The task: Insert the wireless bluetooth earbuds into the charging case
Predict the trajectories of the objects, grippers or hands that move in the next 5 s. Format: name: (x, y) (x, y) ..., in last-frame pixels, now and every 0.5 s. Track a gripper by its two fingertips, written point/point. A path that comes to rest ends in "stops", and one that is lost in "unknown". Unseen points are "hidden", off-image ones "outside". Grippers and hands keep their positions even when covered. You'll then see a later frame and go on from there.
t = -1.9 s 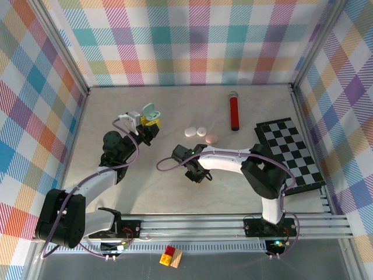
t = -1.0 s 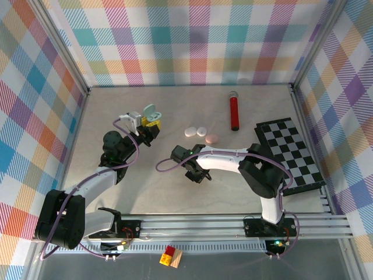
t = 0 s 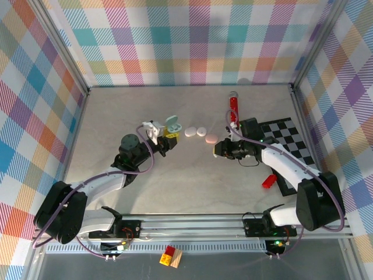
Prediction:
mint green charging case: (173, 124) (185, 130) (195, 135) (202, 139) (205, 140) (206, 140) (206, 139) (204, 137) (200, 136) stops
mint green earbud: (215, 155) (213, 150) (211, 144) (207, 142) (204, 142) (205, 142) (206, 141) (204, 140) (200, 139) stops
robot's left gripper: (174, 129)/(178, 133) (185, 133)/(189, 138) (195, 139)/(198, 145) (205, 141)/(209, 148) (208, 142)/(212, 148) (208, 141)/(212, 148) (208, 141)/(212, 147) (201, 139)/(205, 145) stops
robot's right gripper: (213, 152)/(216, 153) (214, 146)/(215, 148) (212, 141)/(213, 142) (206, 139)/(207, 139) (205, 140)/(207, 141) (206, 139)/(210, 140) (206, 140)/(210, 141) (227, 144)/(234, 145) (239, 155)/(247, 160) (240, 155)/(248, 160) (244, 150)/(251, 156)

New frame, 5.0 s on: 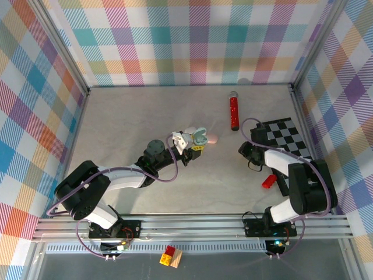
mint green charging case: (200, 136) (196, 135) (191, 134) (189, 133) (189, 133) (190, 135) (194, 137) (200, 139) (206, 144) stops
mint green earbud: (200, 139) (196, 138) (192, 137) (189, 136) (189, 136) (190, 138) (194, 140) (200, 141) (205, 146) stops
robot's left gripper: (199, 139)/(203, 145) (199, 139)/(203, 145) (190, 138)/(194, 143) (188, 136)/(192, 141) (188, 136)/(192, 142) (189, 138)/(193, 143) (194, 139)/(197, 145) (199, 140)/(203, 146) (206, 146)/(208, 153) stops
robot's right gripper: (243, 150)/(251, 156) (245, 146)/(252, 151) (243, 145)/(252, 144) (246, 156)/(253, 153) (247, 156)/(251, 154) (247, 155)/(250, 153) (235, 150)/(239, 149) (222, 148)/(226, 147) (214, 147)/(217, 145) (213, 147)/(215, 146) (212, 148)/(214, 147)

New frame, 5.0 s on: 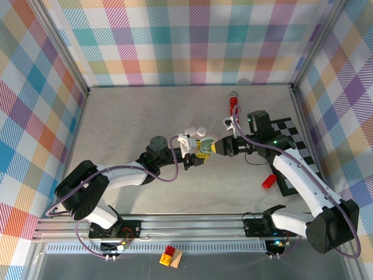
mint green charging case: (207, 146) (207, 146) (207, 146) (206, 145) (206, 142) (205, 140) (204, 138) (211, 141) (217, 144) (220, 150) (222, 157)
robot's left gripper: (208, 148)/(210, 155) (208, 148)/(210, 154) (208, 147)/(210, 154) (207, 145)/(209, 151) (206, 142)/(209, 149) (206, 140)/(209, 146) (206, 138)/(209, 144) (203, 135)/(210, 151) (195, 147)/(204, 166) (192, 153)/(201, 172) (168, 135)/(184, 149)
robot's right gripper: (212, 148)/(214, 147) (211, 146)/(216, 144) (208, 137)/(215, 132) (205, 139)/(211, 135) (211, 138)/(218, 137) (208, 138)/(212, 142) (206, 138)/(208, 140) (210, 137)/(211, 138) (219, 145)/(222, 147) (221, 156)/(224, 159) (227, 144)/(242, 150)

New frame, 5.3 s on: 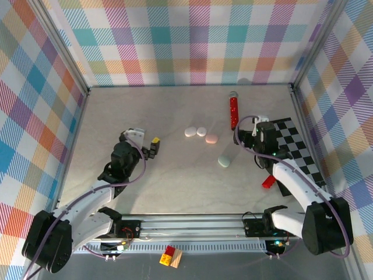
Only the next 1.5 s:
robot's left gripper: (134, 132)/(155, 138) (119, 142)/(139, 142) (121, 137)/(140, 136) (121, 137)/(140, 136)
robot's right gripper: (239, 132)/(259, 134) (246, 138)/(265, 138) stops

